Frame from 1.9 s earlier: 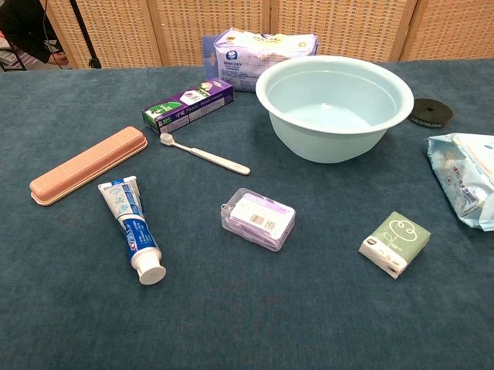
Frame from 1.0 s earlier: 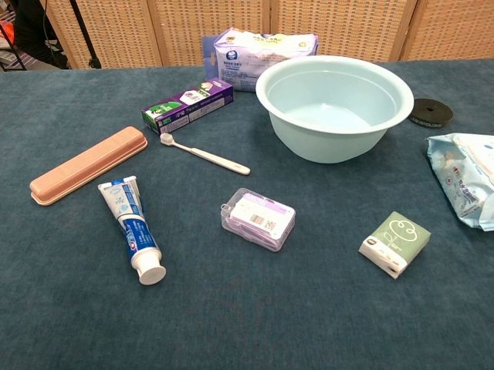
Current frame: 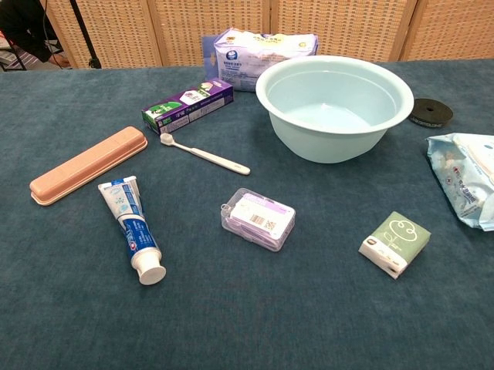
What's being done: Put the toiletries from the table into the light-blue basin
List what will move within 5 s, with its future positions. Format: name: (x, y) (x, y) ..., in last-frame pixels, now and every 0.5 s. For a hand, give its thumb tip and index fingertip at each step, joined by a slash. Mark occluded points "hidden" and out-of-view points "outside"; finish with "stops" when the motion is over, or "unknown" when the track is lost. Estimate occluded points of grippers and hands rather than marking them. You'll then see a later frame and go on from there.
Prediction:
blue and white toothpaste tube: (133, 229) (133, 229) (133, 229) (128, 233) (142, 214) (169, 144) (233, 75) (308, 66) (330, 114) (327, 118) (326, 119)
five-fingered robot hand: outside (61, 220)/(129, 151) (91, 241)/(149, 186) (105, 239)/(136, 211) (120, 211)/(143, 193) (150, 150)/(164, 127) (217, 82)/(229, 57) (286, 69)/(297, 45) (313, 101)/(332, 68) (314, 110)/(343, 58) (282, 129)/(326, 72)

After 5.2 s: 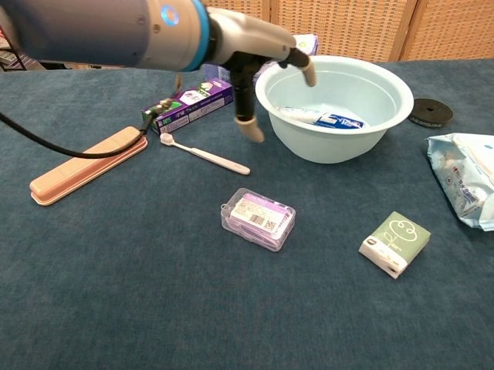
clear box of purple floss picks: (258, 220) (258, 220) (258, 220) (258, 220) (269, 205) (287, 137) (293, 58) (305, 63) (324, 110) (326, 128) (326, 128)
five-fingered robot hand: (261, 140)/(312, 84) (187, 197)/(242, 150) (211, 226)/(259, 179) (232, 243)/(274, 199) (255, 226)/(287, 187) (277, 161)/(305, 116) (284, 86)/(308, 32) (298, 88)/(317, 42) (314, 111)/(339, 59) (290, 109)/(322, 50) (202, 109)/(229, 70)

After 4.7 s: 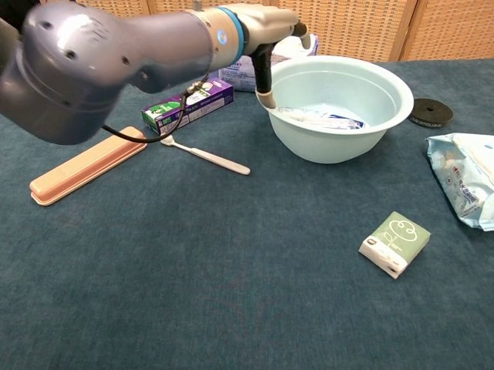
white toothbrush: (205, 155) (205, 155) (205, 155) (205, 155) (205, 155) (205, 155) (206, 152) (214, 136) (228, 95) (255, 71) (305, 76)
five-fingered robot hand: (273, 106)/(307, 48) (155, 110)/(177, 85) (165, 131)/(181, 111) (176, 148)/(188, 132) (191, 155)/(201, 140) (198, 160)/(207, 148) (201, 158)/(208, 148) (208, 143)/(216, 133) (222, 101)/(228, 90) (247, 77)/(253, 66) (294, 83)/(300, 70)

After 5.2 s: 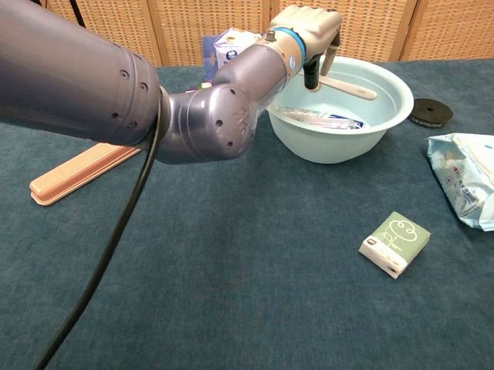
white toothbrush: (330, 82) (336, 109) (333, 117) stops
pink toothbrush case: (89, 165) (89, 165) (89, 165) (89, 165) (89, 165) (89, 165) (89, 165) (94, 163) (102, 160) stops
five-fingered robot hand: (317, 89)/(323, 76) (323, 106)/(350, 49) (279, 89)/(307, 28) (187, 85)/(217, 22) (100, 122)/(141, 72) (30, 154)/(68, 102) (29, 177)/(54, 125) (61, 181)/(78, 132) (73, 179)/(89, 131) (82, 180)/(98, 129) (69, 160)/(84, 102)

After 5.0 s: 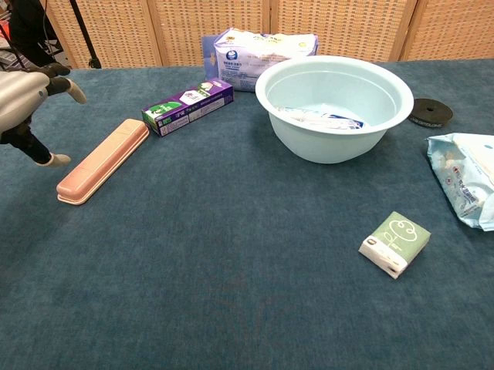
pink toothbrush case: (103, 161) (103, 161) (103, 161) (103, 161) (100, 161) (96, 160) (96, 160) (96, 160) (95, 154) (84, 155) (82, 155)
five-fingered robot hand: (69, 160)/(84, 102) (42, 170)/(59, 112) (69, 174)/(92, 127) (99, 174)/(123, 133) (79, 185)/(107, 143) (31, 184)/(61, 141) (35, 177)/(63, 130) (66, 179)/(91, 135) (58, 170)/(78, 140) (33, 156)/(49, 113) (45, 151)/(59, 109)

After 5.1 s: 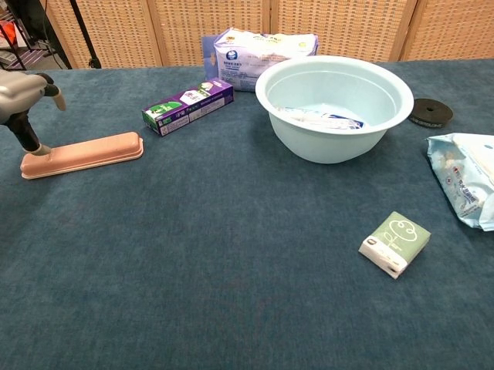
pink toothbrush case: (82, 155) (82, 155) (82, 155) (84, 150) (90, 128) (133, 91) (220, 38) (300, 47) (338, 83) (329, 106) (329, 106)
five-fingered robot hand: (49, 151)/(63, 109) (64, 165)/(75, 126) (71, 173)/(81, 136) (76, 171)/(87, 137) (84, 150)/(95, 114) (124, 115)/(134, 74) (206, 65)/(218, 20) (276, 73)/(293, 32) (310, 97)/(331, 58) (302, 90)/(325, 32) (282, 84)/(303, 21)

